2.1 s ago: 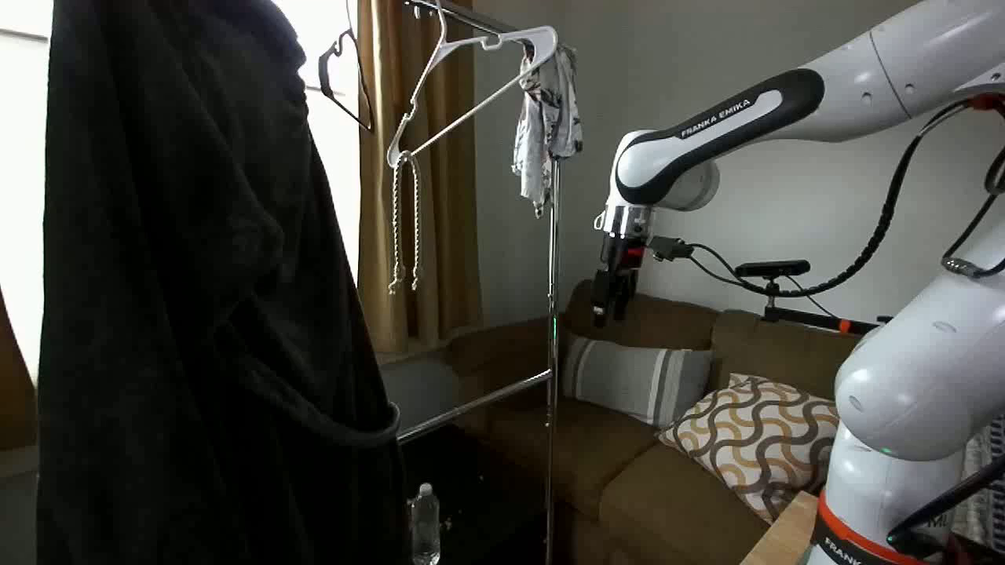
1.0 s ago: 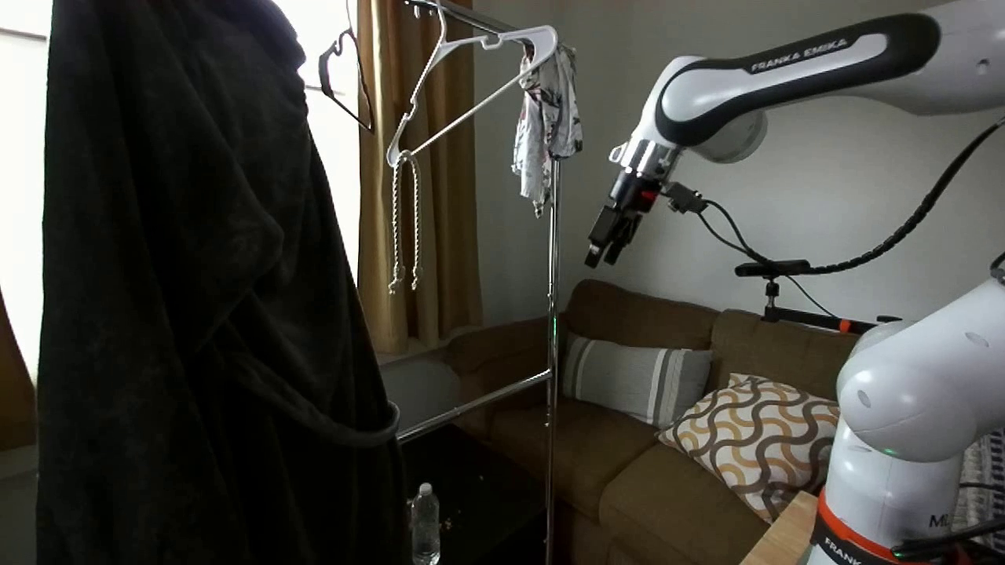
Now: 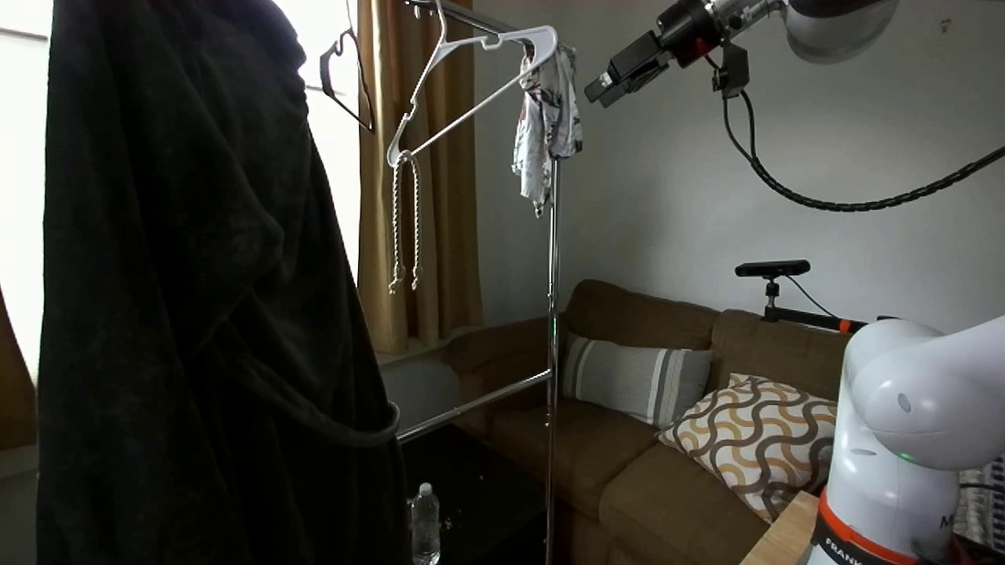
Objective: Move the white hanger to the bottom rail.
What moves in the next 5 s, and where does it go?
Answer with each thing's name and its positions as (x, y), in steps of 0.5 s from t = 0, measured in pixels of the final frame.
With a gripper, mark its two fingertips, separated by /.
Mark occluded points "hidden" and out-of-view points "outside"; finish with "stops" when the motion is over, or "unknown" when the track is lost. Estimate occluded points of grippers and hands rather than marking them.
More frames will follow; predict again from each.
white plastic hanger: (468, 82) (468, 82) (468, 82) (468, 82) (468, 82) (468, 82) (468, 81) (470, 74) (468, 51) (507, 92) (546, 133)
white braided rope: (405, 221) (405, 221) (405, 221) (405, 221) (405, 221) (405, 221) (406, 222) (406, 216) (401, 193) (442, 231) (484, 268)
gripper: (598, 106)/(585, 102) (588, 77)/(580, 61) (573, 18)/outside (572, 30)/(541, 11) (574, 36)/(543, 19) (554, 59)/(526, 45) (528, 64)/(520, 60) (527, 53)/(525, 52) (525, 23)/(523, 22) (563, 35)/(562, 35) (604, 110)/(602, 110)

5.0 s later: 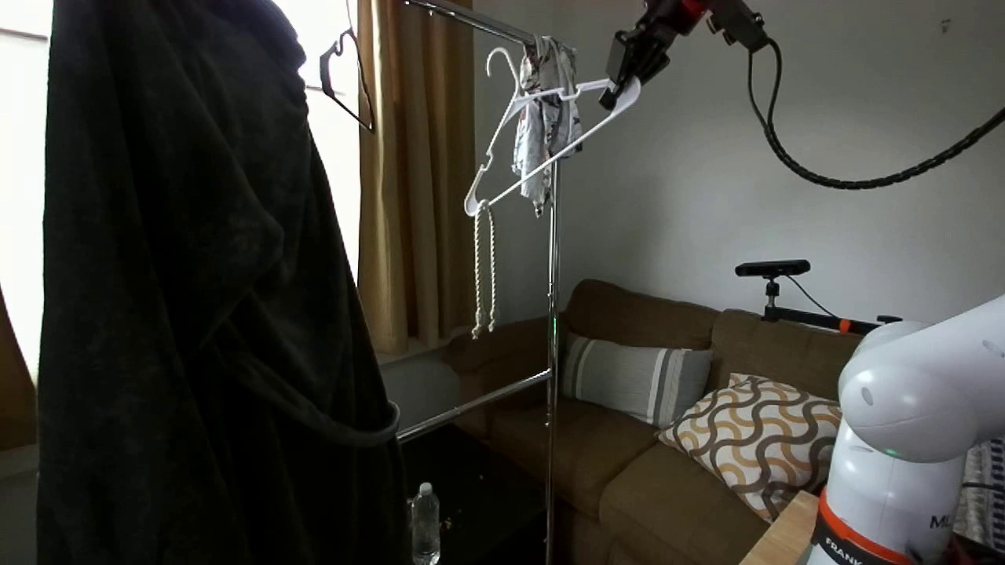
white plastic hanger: (546, 133) (574, 219) (591, 261) (591, 300) (587, 319) (565, 368) (581, 414) (566, 413) (546, 417) (539, 428) (521, 453)
white braided rope: (484, 268) (524, 347) (548, 400) (568, 440) (557, 461) (544, 501) (569, 549) (533, 534) (528, 528) (525, 542) (500, 513)
gripper: (604, 110)/(602, 110) (624, 180)/(623, 180) (641, 214)/(639, 214) (637, 251)/(635, 252) (632, 266)/(630, 266) (601, 320)/(599, 320) (622, 361)/(621, 362) (605, 366)/(603, 366) (580, 376)/(578, 376) (575, 388)/(573, 389) (600, 391)/(584, 397)

